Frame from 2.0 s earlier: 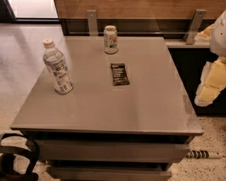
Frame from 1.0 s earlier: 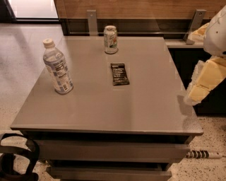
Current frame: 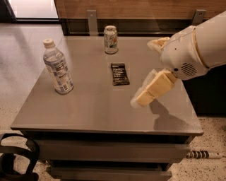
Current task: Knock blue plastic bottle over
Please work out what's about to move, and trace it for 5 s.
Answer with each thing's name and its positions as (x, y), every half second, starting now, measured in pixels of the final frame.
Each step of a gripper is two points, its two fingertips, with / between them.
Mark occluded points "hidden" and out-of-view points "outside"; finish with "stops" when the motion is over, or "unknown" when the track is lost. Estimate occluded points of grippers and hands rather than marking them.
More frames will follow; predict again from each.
clear plastic bottle with blue label: (58, 69) (58, 69) (58, 69) (58, 69) (58, 69) (58, 69) (58, 69) (58, 69) (58, 69) (56, 69) (54, 70)
robot gripper with yellow fingers: (134, 104)/(149, 44) (122, 100)/(140, 41) (110, 95)/(131, 37) (97, 89)/(124, 35) (85, 85)/(117, 35) (69, 88)/(102, 42) (53, 91)/(87, 48) (41, 93)/(78, 52) (39, 90)/(73, 54) (42, 82)/(65, 59) (44, 77)/(58, 63)

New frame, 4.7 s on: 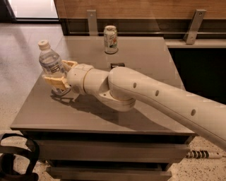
clear plastic bottle with blue label: (55, 70) (53, 70) (48, 67) (39, 62) (37, 60) (60, 62) (72, 65) (76, 67) (73, 69) (72, 76) (71, 82)
robot gripper with yellow fingers: (44, 77)/(59, 63) (43, 77)/(57, 63) (38, 76)/(52, 60) (31, 73)/(44, 56) (30, 72)/(42, 53) (53, 72)/(63, 56) (65, 74)/(74, 59) (70, 76)/(77, 61) (69, 77)/(75, 63) (67, 85)/(73, 70) (67, 90)/(72, 76)

